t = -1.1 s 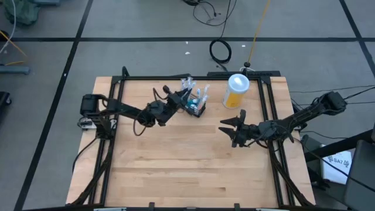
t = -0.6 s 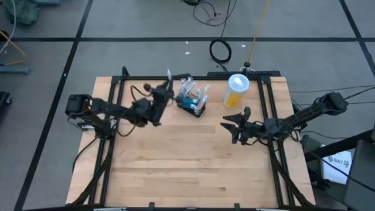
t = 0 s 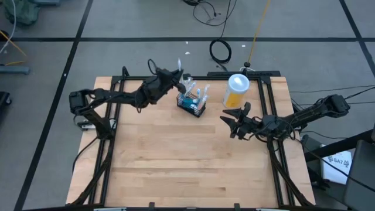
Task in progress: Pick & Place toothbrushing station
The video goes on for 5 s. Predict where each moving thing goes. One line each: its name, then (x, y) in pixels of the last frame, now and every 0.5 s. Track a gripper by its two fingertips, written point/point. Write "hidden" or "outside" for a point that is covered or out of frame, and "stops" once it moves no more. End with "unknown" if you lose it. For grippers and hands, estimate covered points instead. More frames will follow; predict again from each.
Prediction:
wrapped toothbrush: (180, 73) (184, 82) (183, 88) stops
robot's left gripper: (183, 70)/(183, 70) (186, 78)/(186, 78) (185, 86)/(185, 86) (184, 87)/(186, 88) (173, 87)/(178, 91) (154, 87)/(156, 91) (150, 102)/(150, 102) (149, 111)/(149, 111) (149, 117)/(149, 118) stops
robot's right gripper: (220, 116)/(223, 111) (220, 117)/(223, 111) (220, 117)/(223, 111) (220, 117)/(223, 111) (220, 115)/(223, 110) (225, 105)/(225, 104) (234, 108)/(234, 108) (237, 116)/(237, 116) (234, 119)/(234, 119) stops

